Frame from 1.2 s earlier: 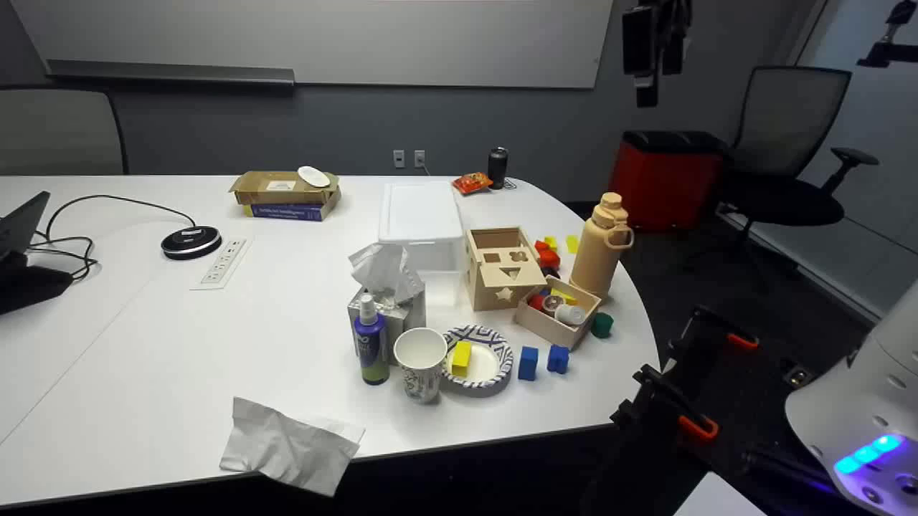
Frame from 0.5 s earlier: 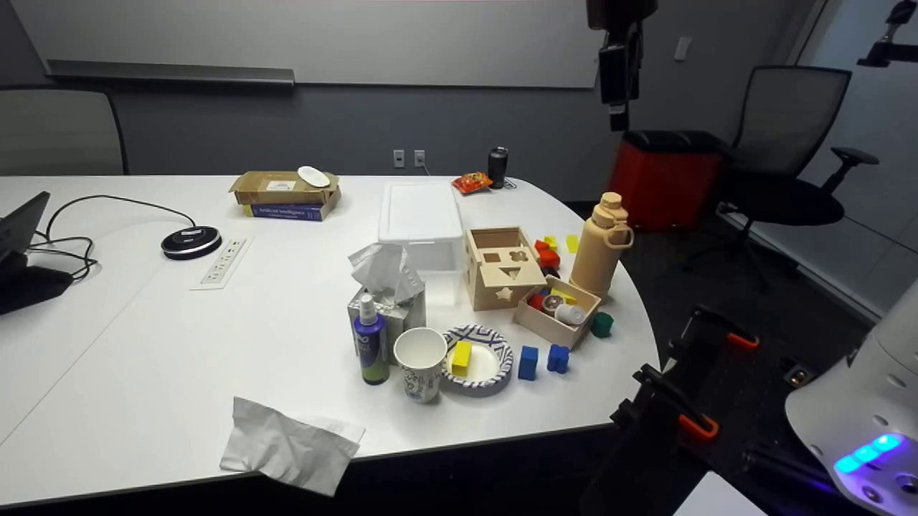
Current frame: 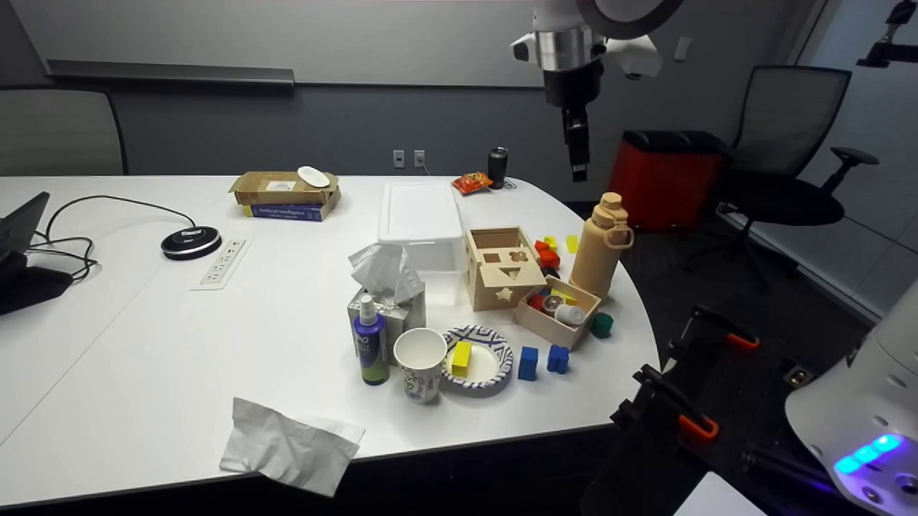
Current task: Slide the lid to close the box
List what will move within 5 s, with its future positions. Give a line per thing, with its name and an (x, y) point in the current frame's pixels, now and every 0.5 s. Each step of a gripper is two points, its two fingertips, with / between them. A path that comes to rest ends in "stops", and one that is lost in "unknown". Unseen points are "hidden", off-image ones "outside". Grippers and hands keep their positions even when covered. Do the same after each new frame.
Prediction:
wooden lid with shape cutouts: (509, 267) (509, 267) (509, 267) (509, 267) (509, 267) (509, 265) (508, 263) (507, 260) (505, 254) (503, 250) (502, 246)
gripper: (573, 151)/(578, 179) (560, 214)/(573, 241) (549, 242)/(562, 272) (532, 262)/(540, 296) (526, 254)/(528, 291) (523, 257)/(521, 294) (515, 247)/(513, 283) (512, 248)/(510, 284) (508, 243)/(505, 278) stops

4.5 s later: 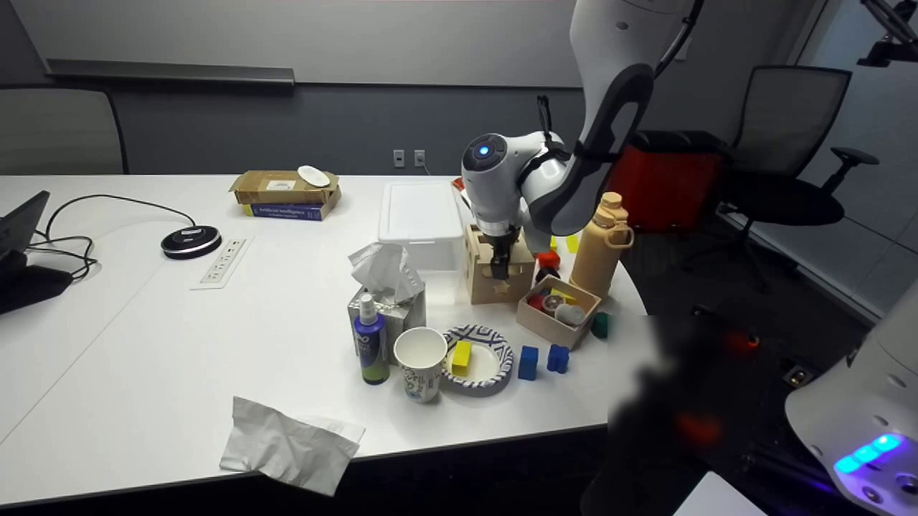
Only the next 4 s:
gripper: (509, 243)/(504, 276) (509, 241)/(503, 271) (507, 239)/(502, 268) (506, 245)/(502, 274) (506, 245)/(502, 274) (507, 238)/(504, 266) (508, 238)/(505, 267) (510, 237)/(510, 262) (523, 189)/(524, 212)

